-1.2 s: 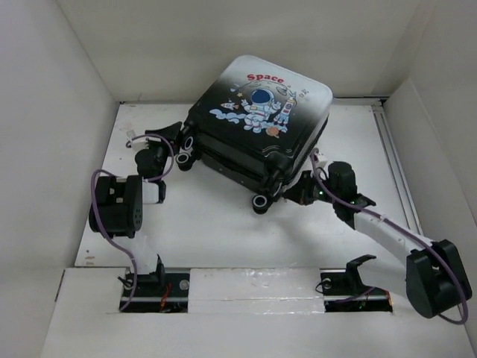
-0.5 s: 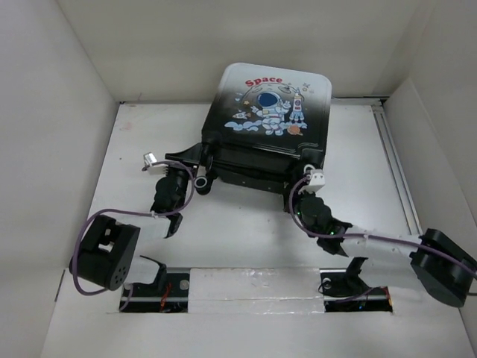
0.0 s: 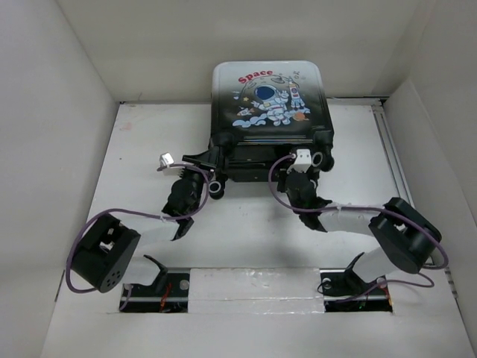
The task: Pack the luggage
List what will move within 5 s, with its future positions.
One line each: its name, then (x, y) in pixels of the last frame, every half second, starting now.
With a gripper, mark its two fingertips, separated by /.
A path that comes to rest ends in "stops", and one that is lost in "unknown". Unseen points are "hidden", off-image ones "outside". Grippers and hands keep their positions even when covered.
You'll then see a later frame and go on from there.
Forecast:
black and white astronaut suitcase: (271, 124) (275, 129) (282, 134) (286, 139) (287, 139) stops
robot's left gripper: (215, 154)/(219, 148) (223, 162)/(228, 156) (240, 169)/(246, 166) (256, 185)/(261, 183) (260, 180)/(264, 177) (264, 178)/(270, 175) (223, 172)/(232, 170) (233, 216)/(240, 216) (253, 203)/(262, 205) (255, 203)/(260, 203) (255, 200)/(257, 200)
robot's right gripper: (277, 172)/(277, 172) (289, 182)/(289, 182) (280, 188)/(280, 188) (273, 200)/(273, 200) (250, 201)/(250, 201) (248, 208)/(255, 207) (250, 230)/(263, 224) (253, 219)/(272, 211) (259, 212)/(280, 205) (259, 211)/(280, 204) (253, 202)/(276, 195)

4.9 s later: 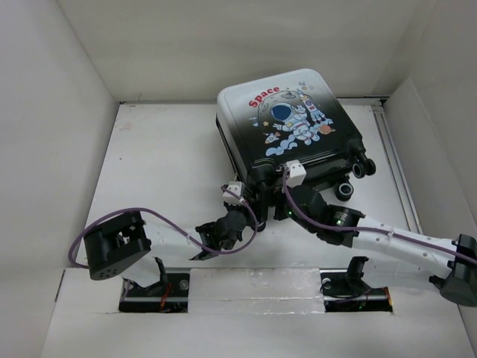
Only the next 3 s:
black and white astronaut suitcase: (290, 138) (290, 138) (291, 141) (290, 140) (286, 140) (279, 141) (278, 142)
robot's left gripper: (255, 200)/(257, 200) (254, 200)/(256, 200) (245, 198)/(247, 198) (238, 188)/(240, 188) (180, 167)/(201, 155) (168, 163)/(186, 152) (177, 163)/(193, 160)
robot's right gripper: (254, 203)/(277, 196) (256, 195)/(269, 191) (267, 202)/(280, 198) (266, 205)/(278, 200) (251, 201)/(263, 196) (220, 216)/(239, 201) (255, 189)/(277, 174)

